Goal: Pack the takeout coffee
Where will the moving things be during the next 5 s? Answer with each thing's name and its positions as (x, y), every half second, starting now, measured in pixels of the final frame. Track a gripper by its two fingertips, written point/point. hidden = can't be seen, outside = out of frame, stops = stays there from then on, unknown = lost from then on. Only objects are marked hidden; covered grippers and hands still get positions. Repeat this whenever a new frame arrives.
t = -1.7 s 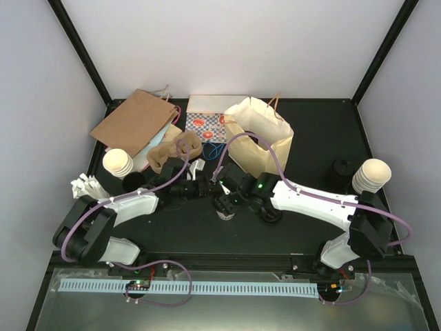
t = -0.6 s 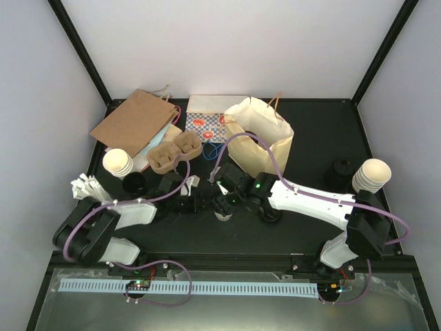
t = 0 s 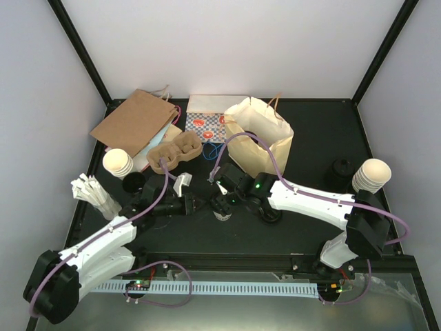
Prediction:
robot's left gripper: (205, 202)/(207, 202) (209, 202)/(211, 201) (211, 199)/(213, 198) (206, 196)/(213, 195) (211, 195)/(218, 194) (204, 193)/(216, 192) (206, 191)/(225, 201) (210, 191)/(229, 207) (213, 192)/(232, 207) (215, 193)/(231, 206) (217, 193)/(232, 206)
robot's right gripper: (215, 207)/(228, 194) (215, 207)/(228, 195) (216, 205)/(230, 193) (214, 204)/(228, 192) (213, 206)/(229, 192) (218, 210)/(239, 192) (234, 197)/(257, 185) (243, 198)/(256, 193) (239, 196)/(246, 194) (234, 199)/(241, 198) (234, 199)/(240, 197)

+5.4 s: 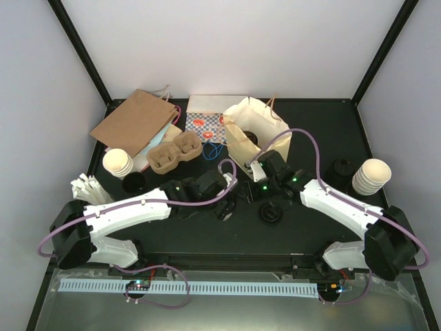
robot's left gripper: (217, 194)/(232, 207) (219, 196)/(233, 211) (220, 197)/(233, 211) (220, 197)/(233, 212) (220, 197)/(233, 211) (217, 198)/(233, 216) (212, 182)/(233, 198) (184, 185)/(206, 191) (186, 194)/(206, 200) stops
robot's right gripper: (236, 195)/(242, 193) (231, 193)/(237, 191) (232, 194)/(238, 193) (231, 195)/(236, 194) (233, 195)/(237, 194) (246, 190)/(253, 187) (240, 201)/(259, 190) (219, 212)/(237, 195) (220, 216)/(236, 200) (219, 215)/(233, 199) (218, 215)/(231, 200)

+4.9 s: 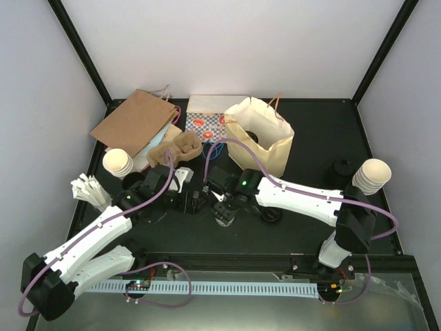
cream paper bag with handles: (259, 141) (259, 141) (259, 141) (259, 142) (258, 142) (256, 143) (249, 147) (236, 161) (240, 170) (244, 179) (239, 175)
white coffee cup with black lid: (225, 213) (225, 213) (225, 199) (235, 166) (256, 139) (263, 137) (262, 152) (261, 167) (263, 170) (265, 174) (264, 175)
black-lidded coffee cup: (251, 141) (251, 141) (251, 141) (251, 141) (251, 141) (250, 141) (241, 145) (226, 163) (226, 172) (226, 179) (224, 180)
robot's left gripper: (188, 196)/(207, 201) (188, 197)/(208, 201) (187, 196)/(207, 200) (185, 179)/(206, 183) (188, 155)/(209, 160) (192, 128)/(215, 135) (209, 107)/(229, 116) (207, 113)/(226, 124) (215, 127)/(231, 146) (230, 144)/(239, 159) (235, 153)/(235, 153)
robot's right gripper: (219, 215)/(231, 200) (218, 216)/(230, 201) (224, 209)/(237, 194) (231, 158)/(251, 143) (260, 121)/(284, 111) (259, 138)/(280, 129) (258, 159)/(277, 149) (258, 170)/(276, 159) (260, 173)/(278, 162) (262, 176)/(281, 165) (264, 179)/(283, 169)

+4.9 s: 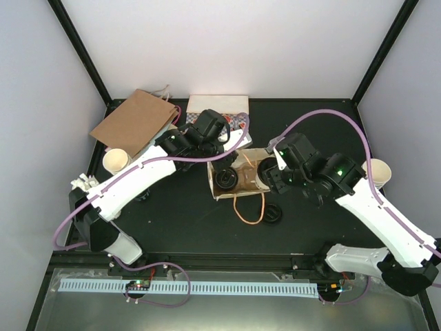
cream paper bag with handles: (242, 174) (222, 180) (213, 205) (217, 207) (221, 208) (226, 209) stops
white coffee cup with black lid: (267, 173) (244, 188) hidden hidden (238, 207) (245, 210) (247, 209) stops
black-lidded coffee cup: (226, 179) (208, 188) (197, 200) (197, 202) (198, 204) (200, 205) (202, 205) stops
brown pulp cup carrier: (242, 178) (223, 183) (214, 191) (215, 194) (216, 197) hidden hidden hidden hidden hidden hidden
robot's left gripper: (236, 154)/(236, 155) (214, 157)/(214, 157) (203, 179)/(203, 179) (209, 193)/(209, 193) (212, 193)/(212, 193) (215, 197)/(215, 197) (217, 198)/(217, 198) stops
robot's right gripper: (265, 178)/(283, 168) (244, 194)/(259, 180) (223, 229)/(233, 209) (226, 221)/(238, 202) (225, 219)/(236, 202) (225, 216)/(236, 200) (226, 209)/(239, 194) stops

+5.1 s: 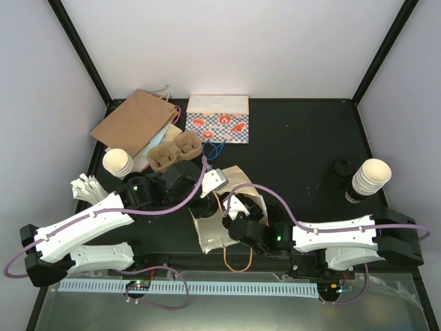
cream paper bag with handles: (228, 209) (228, 209) (228, 209) (228, 208) (226, 208) (222, 203) (220, 203) stops
white coffee cup with black lid: (249, 209) (250, 208) (250, 205) (250, 203) (248, 201) (244, 201) (240, 203) stops
robot's left gripper: (219, 197)/(219, 197) (220, 197)/(220, 197) (221, 197)/(221, 197) (221, 197)/(221, 197) (222, 196)/(222, 196) (219, 190)/(225, 199) (210, 171)/(225, 190) (190, 148)/(211, 161) (174, 142)/(191, 141) (190, 145)/(197, 145) (201, 152)/(208, 152)

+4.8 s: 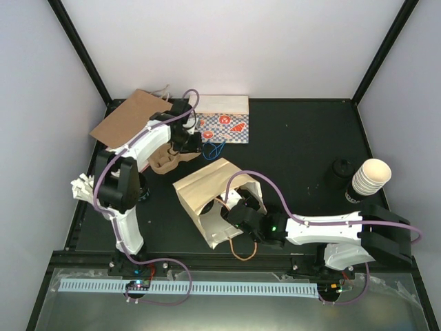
cream paper bag with handles: (219, 203) (218, 201) (218, 201) (216, 201) (216, 201) (217, 201) (217, 200) (218, 200) (218, 199) (217, 191) (214, 184)
white coffee cup with black lid: (238, 203) (236, 200) (236, 198) hidden hidden (235, 194) (234, 193) (234, 193) hidden (228, 191) (224, 188)
black-lidded coffee cup: (203, 203) (202, 201) (201, 201) (200, 201) (198, 201) (201, 199) (201, 198) (201, 198) (202, 200) (201, 199) (199, 194)
robot's left gripper: (196, 151)/(203, 151) (207, 156)/(213, 156) (214, 158)/(219, 158) (217, 159)/(221, 159) (218, 160)/(222, 161) (218, 163)/(222, 164) (218, 164)/(222, 164) (219, 165)/(222, 165) (222, 174)/(226, 174) (220, 167)/(229, 169) (189, 129)/(206, 132)
robot's right gripper: (223, 203)/(237, 190) (221, 202)/(234, 189) (221, 201)/(233, 187) (219, 199)/(231, 186) (218, 196)/(229, 182) (218, 194)/(230, 180) (218, 194)/(231, 181) (218, 194)/(231, 182) (222, 199)/(234, 184) (222, 198)/(234, 184) (220, 192)/(232, 178)

